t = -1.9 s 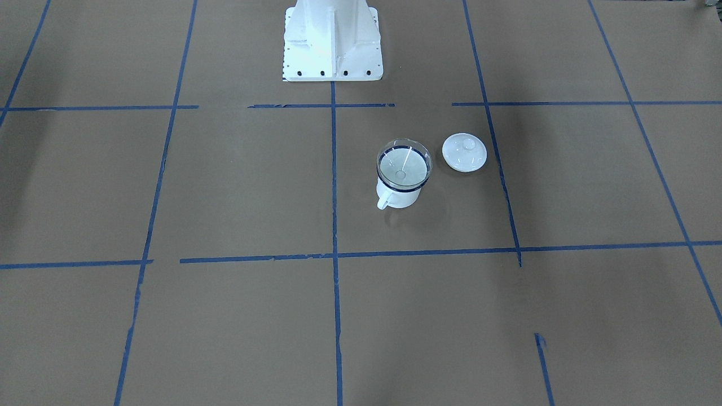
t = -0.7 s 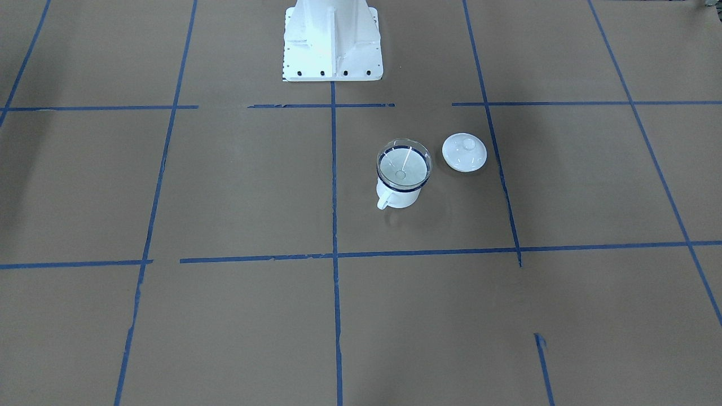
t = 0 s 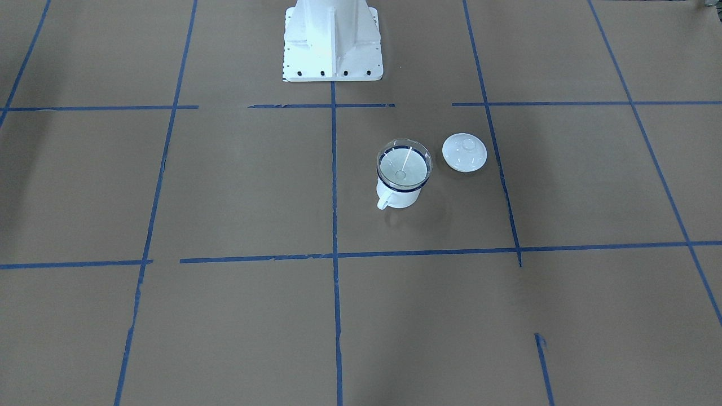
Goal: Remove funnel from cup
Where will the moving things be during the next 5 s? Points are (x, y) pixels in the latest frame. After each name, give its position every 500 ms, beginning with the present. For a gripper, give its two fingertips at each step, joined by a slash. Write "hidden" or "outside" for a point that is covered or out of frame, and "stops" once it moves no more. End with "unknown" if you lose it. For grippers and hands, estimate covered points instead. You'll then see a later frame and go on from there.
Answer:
clear plastic funnel: (404, 168) (404, 168) (404, 168) (404, 168) (404, 168) (405, 162) (409, 147) (419, 159) (440, 219) (462, 258) (483, 294)
robot's left gripper: outside (633, 182)/(580, 167) (465, 162)/(420, 160) (408, 165)/(366, 172) (401, 168)/(361, 176) (388, 174)/(372, 177) (383, 154)/(382, 154) (388, 138)/(386, 139) (422, 212)/(421, 213) (489, 324)/(489, 325) (518, 345)/(518, 346)

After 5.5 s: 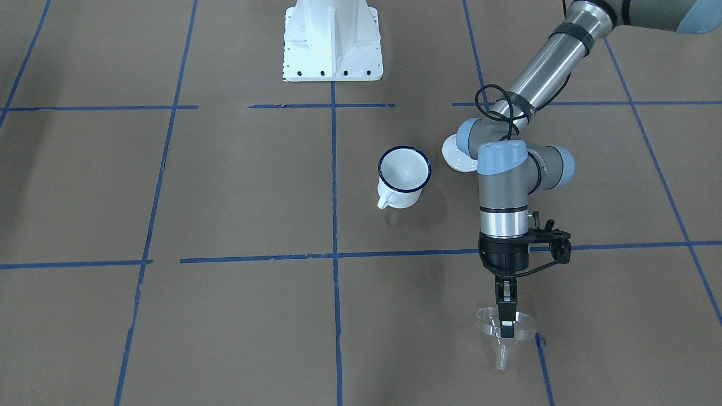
robot's left gripper: (508, 335)/(508, 338) (500, 316)/(495, 333) (509, 230)/(480, 239) (522, 176)/(481, 181) (479, 154)/(441, 153) (483, 152)/(447, 149) (484, 152)/(449, 150) (485, 153)/(450, 150) (477, 154)/(458, 153) (476, 148)/(463, 148) (474, 144)/(463, 144)

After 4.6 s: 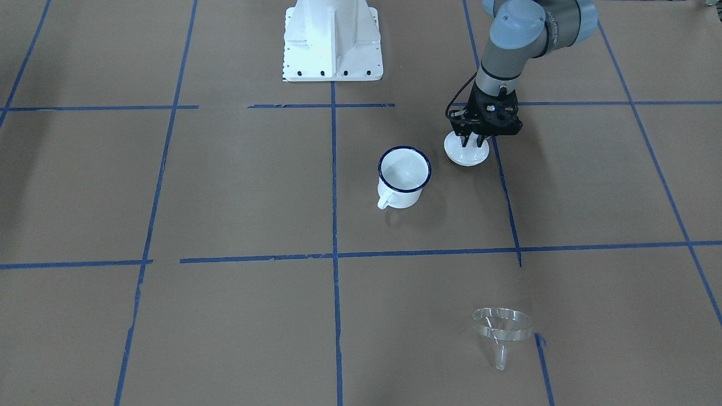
white round lid: (466, 148) (460, 147) (454, 147) (449, 147) (449, 147) (449, 147) (449, 147) (449, 147) (449, 147) (445, 147) (435, 150)
robot's left gripper: (476, 146)/(463, 146) (467, 142)/(463, 142) (454, 139)/(451, 139) (472, 137)/(441, 138) (480, 138)/(444, 139) (474, 139)/(440, 139) (469, 137)/(436, 138) (469, 138)/(437, 139) (462, 140)/(440, 141) (457, 140)/(443, 140) (469, 134)/(453, 135)

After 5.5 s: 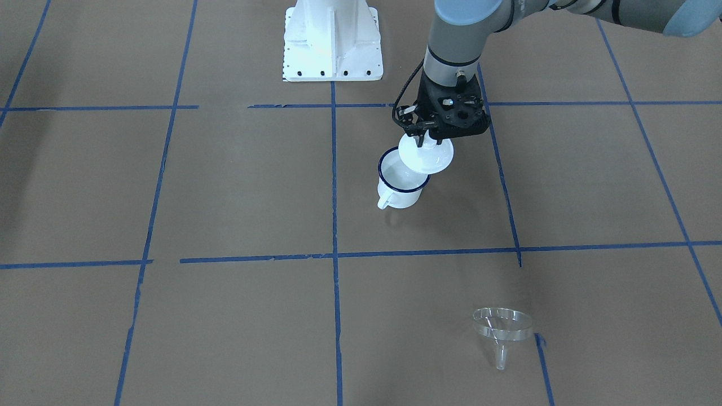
white round lid: (425, 152) (418, 157) (410, 162) (405, 165) stops
robot's left gripper: (437, 142)/(420, 144) (423, 161)/(407, 163) (417, 160)/(401, 161) (414, 157)/(398, 159) (415, 157)/(399, 159) (413, 156)/(397, 158) (422, 151)/(385, 156) (500, 162)/(452, 163) outside/(679, 179) outside outside

